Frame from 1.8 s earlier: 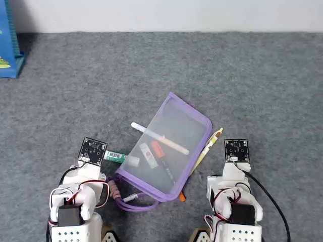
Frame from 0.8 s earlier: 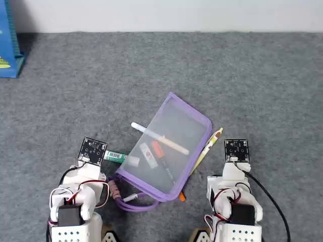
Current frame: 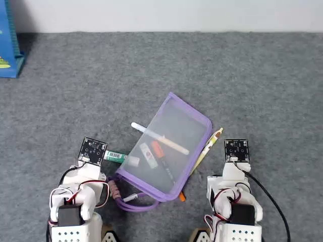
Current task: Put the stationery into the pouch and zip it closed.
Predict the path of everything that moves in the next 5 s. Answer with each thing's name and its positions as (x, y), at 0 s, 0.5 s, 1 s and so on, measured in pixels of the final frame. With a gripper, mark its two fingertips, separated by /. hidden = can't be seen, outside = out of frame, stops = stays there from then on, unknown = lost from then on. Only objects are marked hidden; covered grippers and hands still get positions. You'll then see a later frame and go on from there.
purple-trimmed mesh zipper pouch: (167, 148) (167, 148) (167, 148) (167, 148) (167, 148) (167, 148) (173, 136) (178, 129) stops
green glue stick: (121, 158) (121, 158) (121, 158) (121, 158) (121, 158) (121, 158) (123, 154) (124, 151) stops
right gripper: (222, 177)/(227, 177) (217, 175)/(222, 174) (211, 172)/(216, 170) (198, 174)/(203, 171) (172, 182)/(178, 176) (152, 194)/(159, 186) (165, 178)/(171, 170) (166, 176)/(175, 167) (140, 211)/(146, 195) (141, 208)/(145, 198) (151, 200)/(154, 195)

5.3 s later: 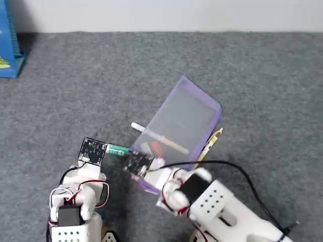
purple-trimmed mesh zipper pouch: (178, 129) (184, 133) (187, 137) (187, 137) (186, 135) (185, 132) (187, 132) (189, 134) (188, 139) (188, 142) (188, 144)
right gripper: (165, 192)/(168, 188) (204, 181)/(208, 177) (227, 194)/(241, 169) (201, 192)/(213, 162) (180, 190)/(191, 164) (172, 189)/(179, 167) (172, 187)/(179, 168) (173, 187)/(179, 171) (172, 192)/(176, 177) (170, 196)/(174, 181) (167, 202)/(170, 185)

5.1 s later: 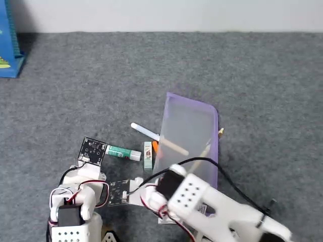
purple-trimmed mesh zipper pouch: (188, 144) (189, 141) (189, 136) (189, 138) (193, 133) (195, 130) (197, 127) (198, 124) (200, 125) (199, 128) (197, 130)
left gripper: (97, 169)/(102, 170) (97, 169)/(102, 170) (97, 169)/(102, 170) (97, 169)/(102, 170) (97, 169)/(102, 170) (100, 164)/(105, 166) (104, 159)/(109, 161) (107, 154)/(112, 156) (138, 144)/(160, 167) (155, 144)/(184, 173) (156, 143)/(181, 164)
right gripper: (167, 203)/(169, 186) (168, 202)/(171, 187) (171, 189)/(173, 184) (175, 191)/(177, 186) (187, 186)/(191, 181) (189, 176)/(193, 171) (191, 166)/(195, 162) (193, 156)/(197, 152) (195, 153)/(199, 150) (191, 158)/(196, 154) (187, 164)/(192, 160)

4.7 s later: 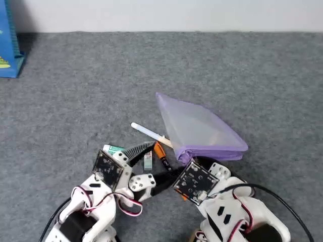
purple-trimmed mesh zipper pouch: (198, 130) (195, 129) (193, 128) (190, 128) (191, 129) (194, 131) (195, 132) (199, 133) (201, 133) (198, 133) (196, 133)
left gripper: (155, 143)/(185, 168) (156, 143)/(178, 161) (157, 143)/(171, 153) (157, 143)/(166, 147) (157, 144)/(163, 148) (155, 144)/(160, 148) (154, 143)/(158, 147) (152, 145)/(165, 154) (152, 145)/(170, 156) (152, 145)/(169, 154) (152, 146)/(166, 154)
right gripper: (188, 161)/(193, 157) (187, 166)/(192, 161) (186, 171)/(190, 166) (190, 173)/(195, 168) (216, 166)/(223, 161) (234, 168)/(243, 163) (241, 171)/(251, 166) (245, 172)/(256, 167) (241, 173)/(251, 168) (231, 174)/(241, 169) (224, 174)/(234, 168)

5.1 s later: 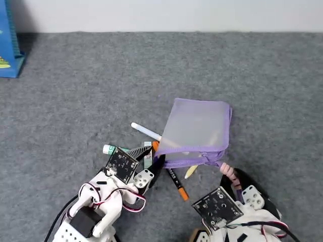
purple-trimmed mesh zipper pouch: (196, 133) (193, 134) (179, 143) (179, 140) (178, 138) (169, 134) (131, 118) (94, 108) (95, 116) (95, 117) (98, 118)
left gripper: (152, 146)/(165, 154) (152, 148)/(157, 154) (143, 146)/(147, 151) (145, 139)/(149, 143) (147, 135)/(152, 139) (138, 128)/(142, 132) (95, 111)/(100, 114) (59, 107)/(64, 112) (63, 116)/(67, 120) (64, 116)/(68, 120) (66, 118)/(70, 123)
right gripper: (224, 174)/(234, 168) (223, 174)/(233, 168) (224, 169)/(234, 163) (230, 158)/(239, 154) (232, 155)/(241, 151) (228, 155)/(248, 147) (230, 157)/(263, 145) (225, 151)/(251, 144) (213, 137)/(233, 137) (210, 133)/(225, 139) (210, 133)/(218, 138)

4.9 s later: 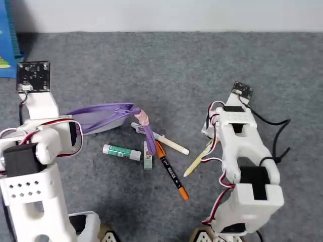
purple-trimmed mesh zipper pouch: (98, 118) (98, 118) (98, 118) (98, 118) (98, 118) (94, 119) (90, 120) (74, 123) stops
yellow pen: (204, 153) (199, 152) (175, 133) (143, 118) (111, 104) hidden hidden hidden hidden hidden hidden
white and cream pen: (160, 138) (160, 138) (160, 138) hidden hidden hidden (160, 138) (160, 138) (160, 138) (160, 138) (158, 130)
left gripper: (66, 118)/(70, 123) (66, 118)/(70, 123) (66, 118)/(70, 123) (66, 118)/(70, 123) (66, 118)/(70, 123) (62, 119)/(66, 123) (56, 119)/(60, 123) (39, 123)/(43, 127) stops
right gripper: (212, 135)/(220, 140) (204, 126)/(212, 128) (173, 112)/(183, 111) (137, 101)/(149, 97) (101, 90)/(114, 84) (125, 100)/(137, 95) (163, 116)/(175, 113) (157, 140)/(170, 128) (150, 140)/(161, 127) (146, 138)/(154, 128) (147, 128)/(153, 122)

